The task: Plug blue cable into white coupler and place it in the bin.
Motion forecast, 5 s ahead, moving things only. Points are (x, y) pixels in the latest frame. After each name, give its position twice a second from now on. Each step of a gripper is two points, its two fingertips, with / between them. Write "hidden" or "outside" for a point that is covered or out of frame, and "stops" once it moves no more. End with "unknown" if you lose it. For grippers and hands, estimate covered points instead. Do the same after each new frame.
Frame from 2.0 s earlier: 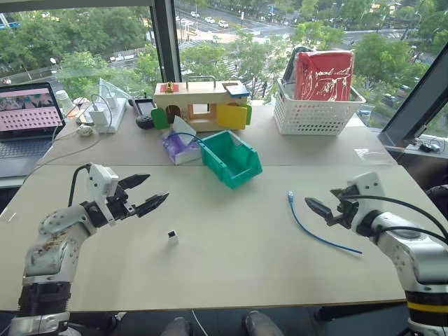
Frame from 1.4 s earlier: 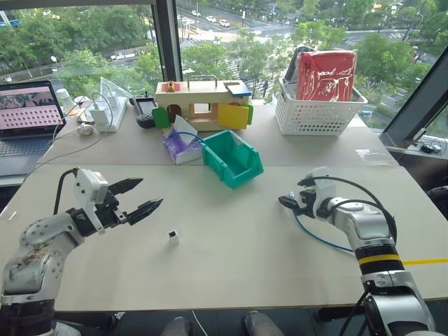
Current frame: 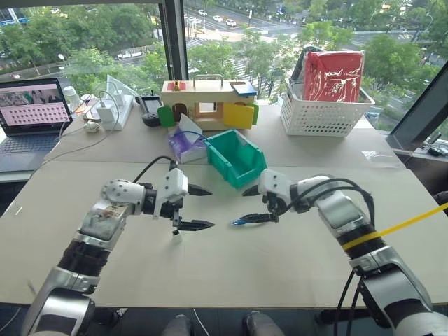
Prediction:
blue ethernet cable: (269, 213) (272, 214) (272, 214) (275, 214) (289, 215) (296, 218) (299, 219) (299, 218) (301, 212) (310, 194) (291, 176)
left gripper: (212, 194)/(215, 225) (234, 210)/(234, 237) (238, 212)/(238, 233) (244, 218)/(244, 225) (258, 225)/(259, 230) (266, 230)/(266, 236) (269, 234)/(269, 238) (270, 233)/(270, 238) (265, 221)/(268, 229) (242, 168)/(258, 190) (160, 157)/(184, 170)
right gripper: (239, 219)/(242, 195) (262, 218)/(275, 195) (268, 215)/(287, 194) (269, 220)/(290, 206) (278, 228)/(288, 227) (264, 224)/(269, 223) (265, 218)/(269, 217) (271, 220)/(274, 219) (277, 223)/(279, 221) (285, 205)/(287, 203) (270, 190)/(272, 188)

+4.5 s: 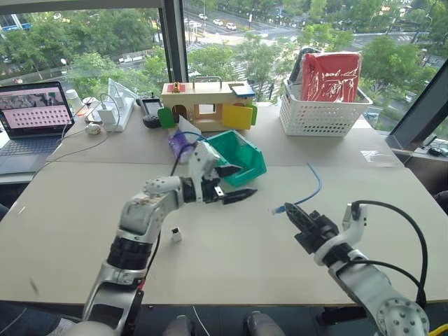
blue ethernet cable: (310, 194) (291, 176) (286, 166) (280, 170) (285, 170) (286, 172) (292, 175) stops
small white coupler: (177, 234) (177, 234) (181, 233) (178, 234) (185, 231) (210, 228) (222, 231) (224, 232) (225, 232) stops
left gripper: (242, 168)/(258, 190) (160, 157)/(184, 170) (150, 219)/(179, 226) (168, 228)/(192, 232) (179, 229)/(190, 233) (207, 224)/(216, 233) (222, 225)/(227, 238) (224, 224)/(227, 243) (223, 221)/(228, 248) (220, 222)/(234, 244) (226, 228)/(234, 240)
right gripper: (285, 205)/(287, 203) (270, 190)/(272, 188) (265, 185)/(267, 183) (261, 193)/(264, 191) (265, 193)/(268, 191) (265, 196)/(267, 193) stops

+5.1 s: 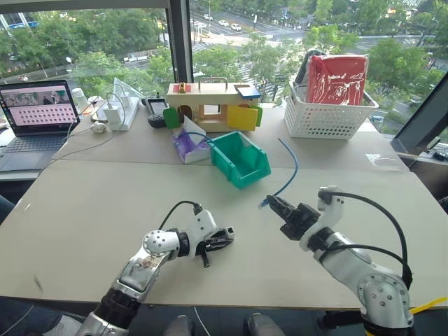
blue ethernet cable: (293, 174) (269, 182) (261, 185) (255, 187) (255, 186) (250, 184) (242, 183) (242, 184) (244, 185) (254, 188) (249, 166)
small white coupler: (230, 233) (234, 226) (234, 226) (234, 226) (234, 226) (233, 226) (233, 227) (235, 229) (237, 231) (239, 234) (244, 205)
left gripper: (228, 230)/(234, 239) (230, 224)/(236, 233) (230, 224)/(237, 233) (230, 224)/(237, 233) (229, 224)/(236, 233) (229, 224)/(236, 233) (229, 226)/(236, 235) (231, 228)/(238, 237) (233, 229)/(240, 239) (232, 229)/(242, 241) (213, 218)/(227, 231)
right gripper: (267, 197)/(269, 195) (249, 208)/(251, 206) (242, 208)/(245, 206) (237, 210)/(240, 207) (238, 211)/(241, 208) (237, 211)/(240, 209) (234, 214)/(237, 211) (236, 217)/(239, 214) (238, 218)/(241, 215) (246, 221)/(250, 218) (245, 189)/(249, 186)

